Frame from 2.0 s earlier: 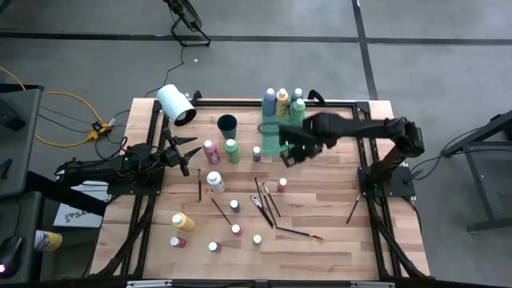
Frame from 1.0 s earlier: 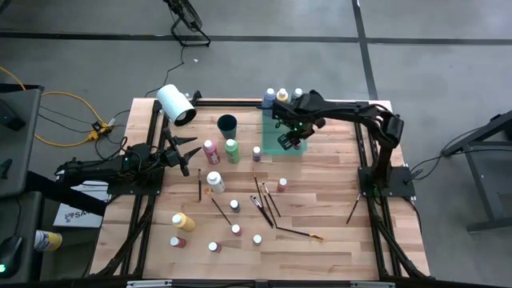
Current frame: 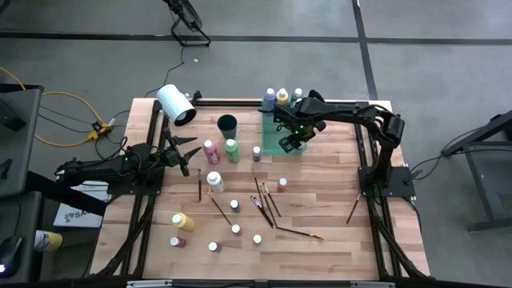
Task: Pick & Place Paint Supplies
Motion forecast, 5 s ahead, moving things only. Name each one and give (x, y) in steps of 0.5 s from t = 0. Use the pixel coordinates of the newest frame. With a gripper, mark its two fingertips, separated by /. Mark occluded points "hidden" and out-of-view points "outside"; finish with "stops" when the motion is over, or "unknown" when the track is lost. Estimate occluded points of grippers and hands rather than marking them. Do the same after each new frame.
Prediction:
small red paint pot: (282, 185) (282, 185) (282, 185) (282, 185) (282, 185) (282, 185) (282, 185) (282, 185) hidden (287, 142) (290, 144)
robot's right gripper: (297, 145)/(302, 142) (294, 146)/(301, 142) (295, 147)/(305, 140) (295, 164)/(306, 157) (279, 185)/(291, 180) (277, 185)/(288, 180) (277, 184)/(288, 179) (283, 182)/(288, 180) (283, 149)/(288, 146) (285, 137)/(290, 133) (288, 142)/(293, 139)

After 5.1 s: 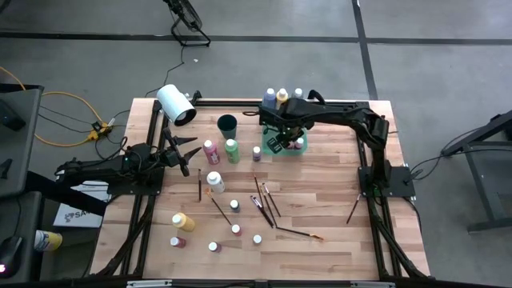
robot's right gripper: (288, 143)/(292, 139) (287, 143)/(292, 139) (287, 143)/(292, 139) (287, 142)/(292, 139) (287, 142)/(292, 139) (287, 145)/(292, 142) (286, 145)/(295, 140) (271, 141)/(281, 134) (254, 151)/(260, 140) (254, 156)/(257, 144) (253, 155)/(257, 144)

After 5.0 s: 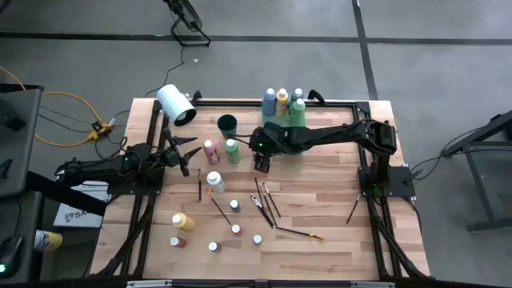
small purple paint pot: (257, 154) (257, 154) (258, 152) (261, 148) hidden hidden hidden hidden hidden (300, 137) (300, 137)
robot's right gripper: (253, 155)/(257, 144) (254, 152)/(257, 144) (255, 152)/(257, 146) (271, 140)/(273, 135) (283, 127)/(287, 123) (293, 133)/(298, 129) (295, 134)/(300, 131) (294, 135)/(302, 130) (299, 138)/(310, 131) (306, 150)/(314, 142) (303, 157)/(311, 149)

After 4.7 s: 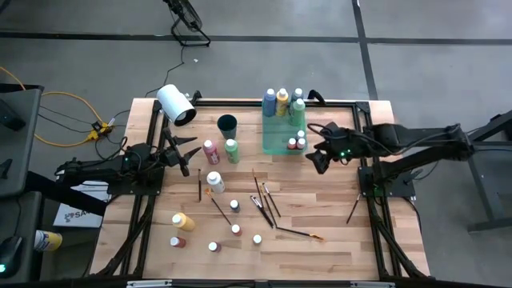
robot's left gripper: (198, 139)/(201, 147) (198, 150)/(199, 161) (199, 140)/(200, 150) (220, 140)/(221, 150) (204, 135)/(205, 144) (205, 137)/(206, 147) (206, 135)/(207, 151) (209, 136)/(209, 150) (208, 138)/(209, 149) (210, 140)/(211, 148) (210, 143)/(211, 149)

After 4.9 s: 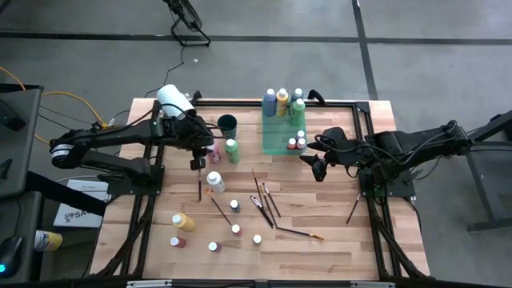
pink paint bottle: (213, 152) (231, 133) (249, 114) (268, 108) (278, 108) (282, 109) (284, 110) stops
robot's left gripper: (211, 143)/(212, 149) (211, 123)/(212, 130) (236, 98)/(237, 105) (269, 101)/(271, 107) (277, 100)/(279, 105) (281, 100)/(283, 105) (283, 101)/(285, 106) (285, 100)/(287, 105) (286, 96)/(289, 103) (286, 96)/(289, 106) (270, 98)/(270, 111)
robot's right gripper: (300, 157)/(307, 146) (300, 157)/(306, 146) (300, 156)/(307, 146) (304, 138)/(314, 131) (313, 131)/(323, 123) (323, 132)/(331, 123) (327, 132)/(335, 122) (327, 132)/(335, 122) (326, 133)/(334, 123) (326, 134)/(334, 124) (312, 157)/(314, 146)

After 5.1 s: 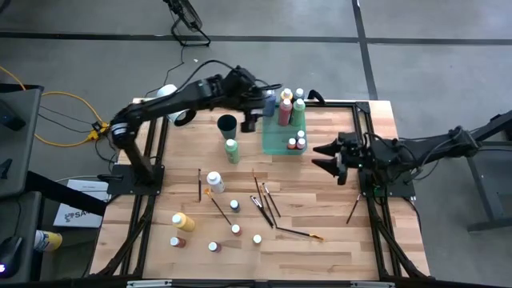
green paint bottle: (232, 151) (232, 151) (233, 151) (233, 151) (242, 140) (257, 127) (271, 119) (274, 115) stops
robot's left gripper: (264, 101)/(264, 114) (229, 122)/(228, 135) (230, 134)/(228, 146) (235, 138)/(233, 148) (240, 133)/(239, 139) (257, 109)/(258, 115) (273, 105)/(274, 111) (272, 102)/(274, 107) (273, 100)/(274, 105) (269, 95)/(272, 107) (240, 110)/(239, 120)

